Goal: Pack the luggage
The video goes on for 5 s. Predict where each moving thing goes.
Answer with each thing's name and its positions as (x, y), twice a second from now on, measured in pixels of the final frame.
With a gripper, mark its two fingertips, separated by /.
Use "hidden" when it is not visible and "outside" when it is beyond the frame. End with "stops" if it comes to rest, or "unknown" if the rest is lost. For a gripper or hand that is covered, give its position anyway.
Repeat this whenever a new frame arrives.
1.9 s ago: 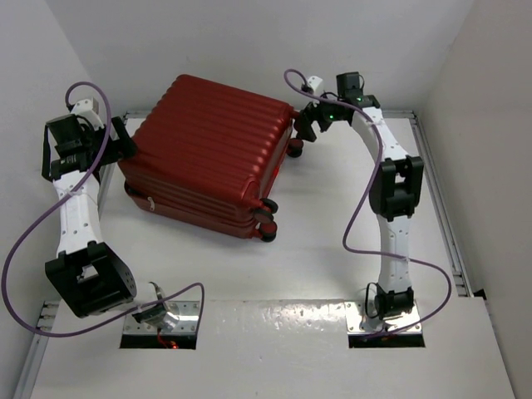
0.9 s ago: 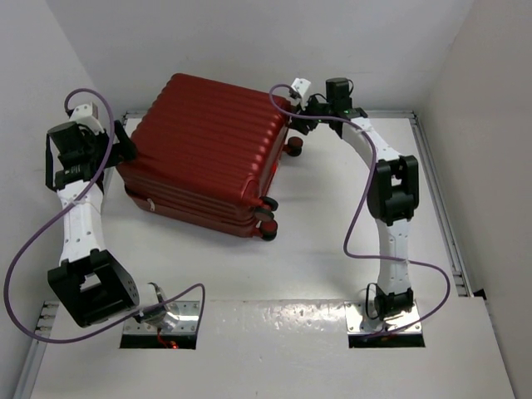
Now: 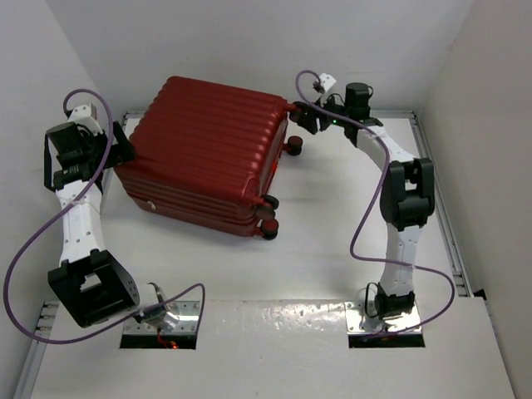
red hard-shell suitcase: (206, 155) (208, 155) (208, 155) (206, 155) (202, 169) (222, 158) (242, 146) stops
robot's left gripper: (102, 155)/(131, 147) (87, 159)/(119, 155) (81, 180)/(112, 174) (77, 195)/(106, 181) (114, 241)/(132, 219) (148, 221)/(162, 201) (165, 176)/(174, 157) (118, 150)/(141, 139) (130, 164)/(155, 157) (136, 164)/(160, 159) (140, 164)/(163, 158)
robot's right gripper: (301, 121)/(310, 112) (332, 102)/(333, 102) (288, 125)/(289, 126) (288, 133)/(288, 133) (279, 167)/(279, 167) (301, 169)/(301, 170) (356, 142)/(357, 142) (329, 178)/(336, 176) (283, 210)/(291, 207) (276, 200)/(287, 199) (272, 194)/(280, 193)

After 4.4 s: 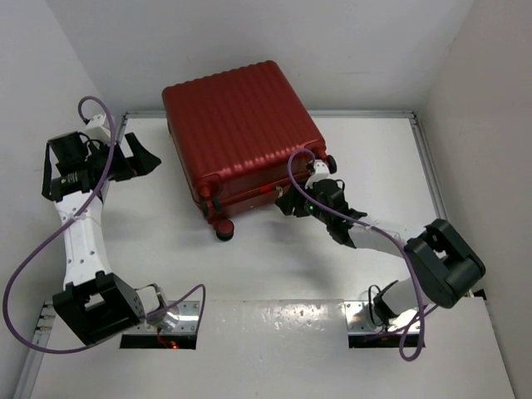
red hard-shell suitcase: (244, 144) (244, 143) (243, 143) (243, 143) (244, 143) (244, 143) (244, 143) (244, 143) (244, 141) (242, 136) (239, 132)
robot's left gripper: (136, 164)/(160, 160) (139, 164)/(162, 158) (143, 164)/(166, 158) (147, 161)/(172, 158) (180, 177)/(205, 183) (192, 198)/(219, 198) (201, 199)/(227, 197) (203, 201)/(223, 198) (199, 199)/(218, 195) (186, 186)/(204, 182) (180, 181)/(199, 181)
robot's right gripper: (277, 200)/(288, 199) (273, 195)/(282, 194) (272, 191)/(276, 190) (275, 191)/(275, 191) (288, 188)/(289, 188) (290, 187)/(291, 187) (291, 187)/(291, 187) (296, 186)/(296, 185) (305, 187)/(306, 187) (323, 176)/(324, 176) (322, 162)/(323, 162)

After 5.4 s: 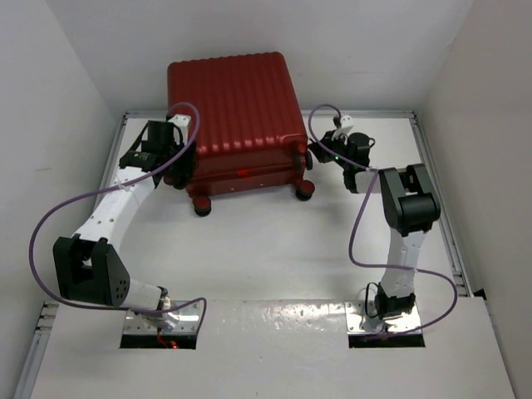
red hard-shell suitcase: (237, 129) (232, 127) (229, 126) (226, 126) (221, 131) (212, 134) (209, 135) (209, 135) (211, 136) (219, 151) (229, 168)
robot's left gripper: (171, 169)/(190, 172) (155, 160)/(173, 165) (136, 156)/(167, 163) (132, 135)/(166, 139) (139, 129)/(173, 132) (185, 172)/(210, 183) (217, 186)/(240, 198) (219, 189)/(242, 195) (236, 189)/(250, 195) (231, 210)/(243, 221) (221, 236)/(230, 250)
robot's right gripper: (312, 145)/(313, 144) (301, 119)/(302, 119) (314, 133)/(319, 133) (296, 159)/(296, 159) (269, 201)/(269, 201) (266, 215)/(271, 216) (307, 198)/(314, 199) (318, 193)/(325, 194) (325, 199)/(329, 200) (327, 208)/(333, 208) (305, 208)/(314, 204)

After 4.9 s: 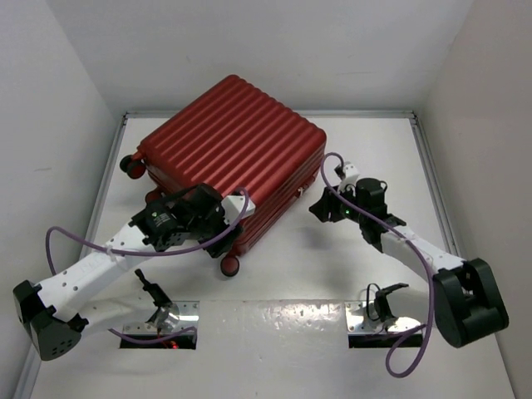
red hard-shell suitcase: (229, 168) (229, 169) (229, 170) (229, 170) (228, 169) (226, 167) (223, 150) (223, 140) (224, 137) (224, 139) (213, 144)
robot's left gripper: (222, 235)/(231, 249) (219, 236)/(227, 251) (218, 236)/(226, 251) (218, 236)/(226, 251) (217, 235)/(226, 250) (206, 229)/(214, 245) (194, 207)/(203, 219) (199, 198)/(209, 207) (193, 201)/(204, 205) (168, 174)/(195, 183) (104, 124)/(135, 114)
robot's right gripper: (310, 207)/(320, 204) (298, 203)/(305, 199) (296, 197)/(302, 192) (296, 194)/(297, 194) (301, 193)/(302, 192) (314, 181)/(314, 180) (320, 154)/(320, 154) (315, 127)/(316, 127) (303, 107)/(304, 106) (300, 136)/(309, 134) (289, 153)/(292, 151)

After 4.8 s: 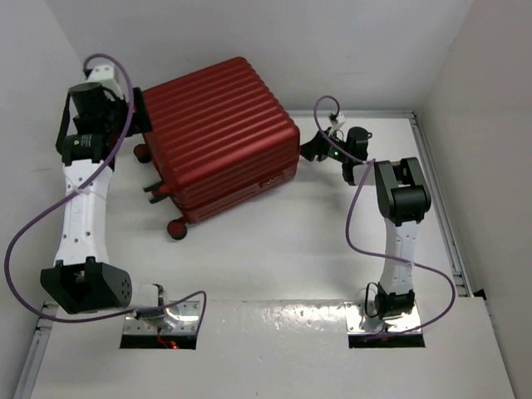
red hard-shell suitcase: (216, 143) (207, 146) (207, 146) (207, 146) (207, 146) (207, 146) (207, 146) (212, 151) (236, 165) (244, 172) (245, 170)
robot's left gripper: (114, 122)/(148, 117) (110, 157)/(133, 143) (105, 145)/(134, 137) (100, 153)/(131, 148) (100, 156)/(131, 153) (104, 150)/(135, 150) (103, 151)/(135, 150) (86, 148)/(120, 142) (95, 177)/(125, 166) (141, 200)/(142, 199) (176, 220)/(176, 220)
robot's right gripper: (294, 149)/(300, 146) (292, 113)/(294, 111) (301, 117)/(305, 120) (279, 137)/(283, 142) (279, 138)/(283, 142) (275, 137)/(279, 139) (273, 140)/(275, 140) (284, 148)/(285, 147) (316, 185)/(317, 185) (323, 198)/(324, 198) (320, 203)/(321, 203)

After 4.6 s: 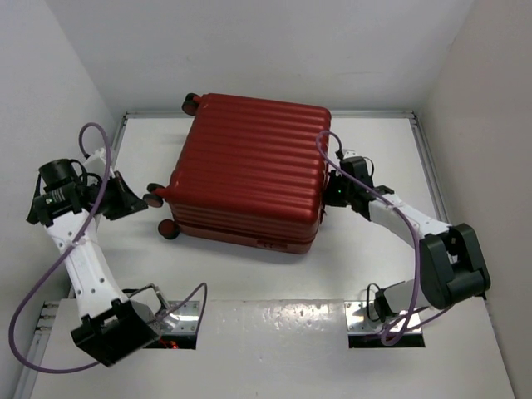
robot's left gripper: (147, 204)/(147, 204) (179, 216)/(179, 216) (178, 194)/(178, 194) (140, 150)/(167, 138) (136, 153)/(160, 137) (137, 159)/(160, 143) (134, 162)/(157, 145) (130, 164)/(151, 143) (153, 169)/(163, 143) (161, 161)/(167, 142) (155, 168)/(164, 142)
robot's right gripper: (323, 199)/(324, 199) (318, 204)/(319, 204) (304, 216)/(310, 215) (308, 226)/(314, 221) (299, 215)/(303, 209) (295, 221)/(299, 214) (289, 224)/(292, 218) (291, 217)/(291, 216) stops

